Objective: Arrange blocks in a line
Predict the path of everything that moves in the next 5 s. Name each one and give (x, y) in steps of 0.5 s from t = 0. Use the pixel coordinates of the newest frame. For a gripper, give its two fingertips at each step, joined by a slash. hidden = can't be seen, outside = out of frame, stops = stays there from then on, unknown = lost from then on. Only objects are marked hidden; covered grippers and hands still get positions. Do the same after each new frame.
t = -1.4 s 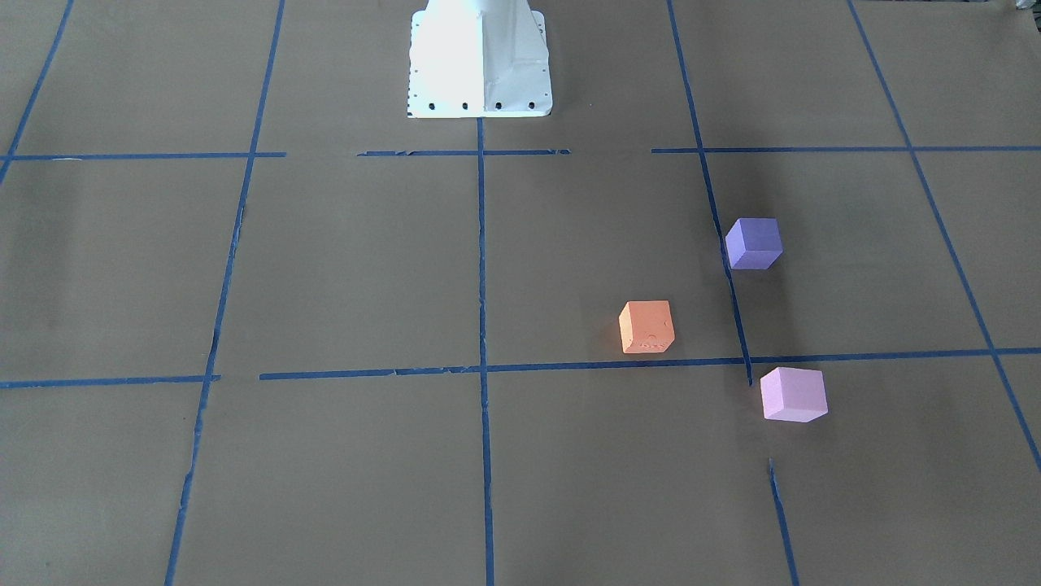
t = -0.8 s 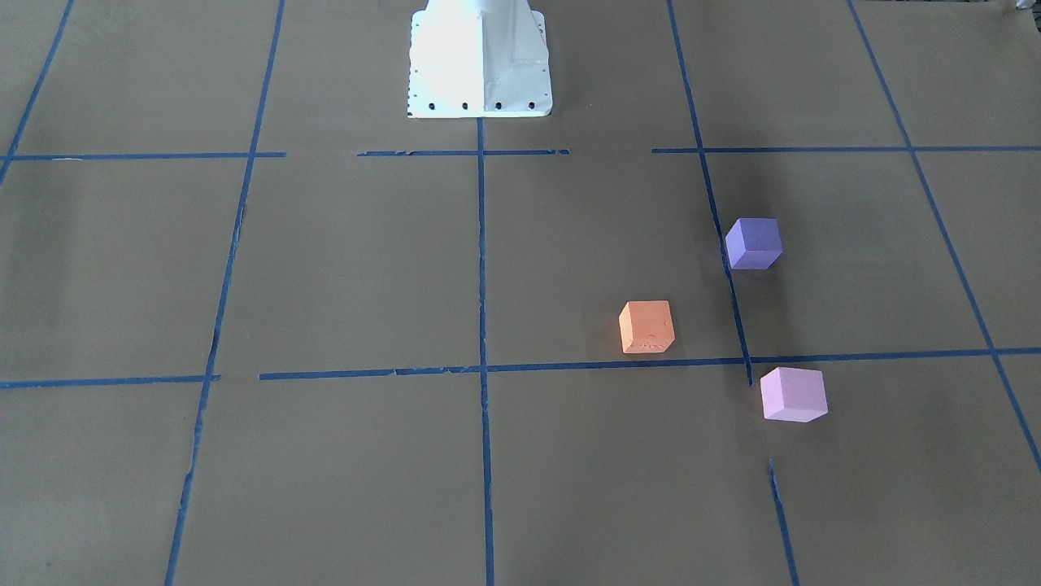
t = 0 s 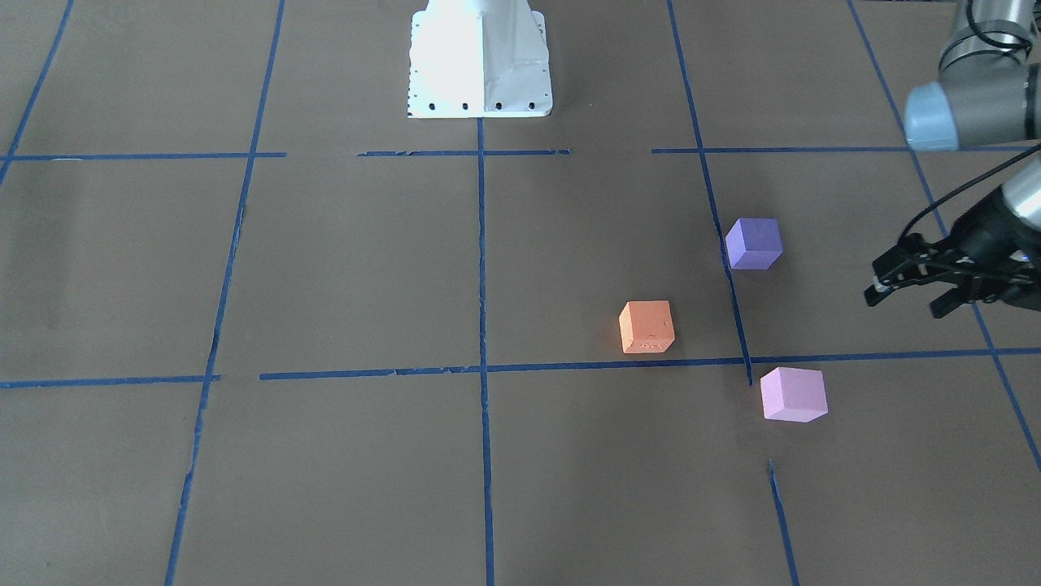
orange block: (646, 327) (646, 327) (646, 327) (646, 327) (663, 327) (691, 324) (738, 315) (777, 308) (774, 310) stops
robot's left gripper: (933, 313)/(871, 301) (725, 329)/(666, 326) (678, 329)/(621, 329) (669, 324)/(615, 326) (665, 325)/(618, 327) (726, 318)/(693, 318) (796, 305)/(764, 305) (788, 308)/(755, 307) (797, 308)/(748, 308) (847, 311)/(788, 312) outside/(985, 298)

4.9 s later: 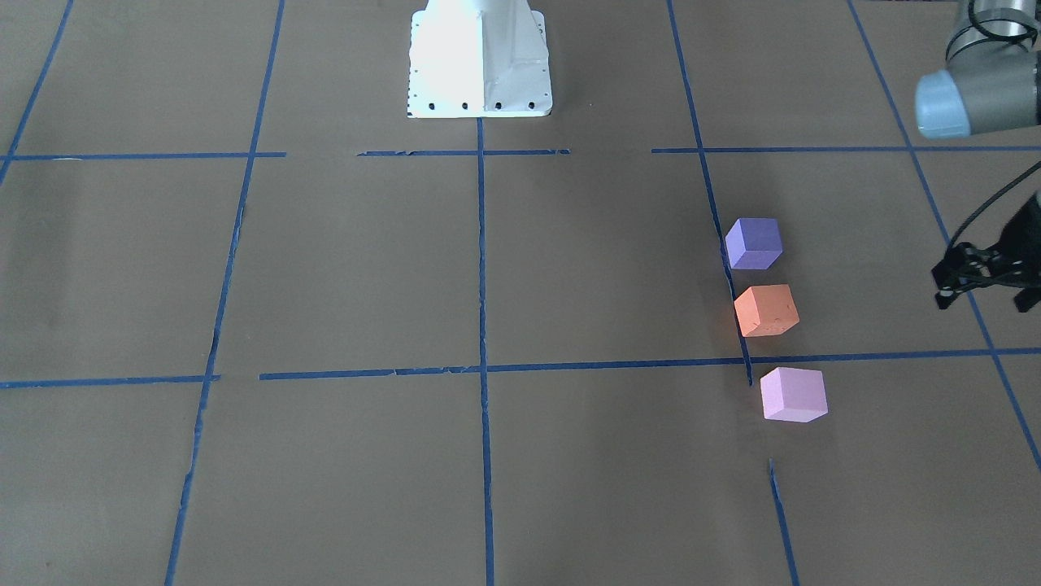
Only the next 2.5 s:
robot's left gripper: (1014, 309)/(940, 305) outside outside stops

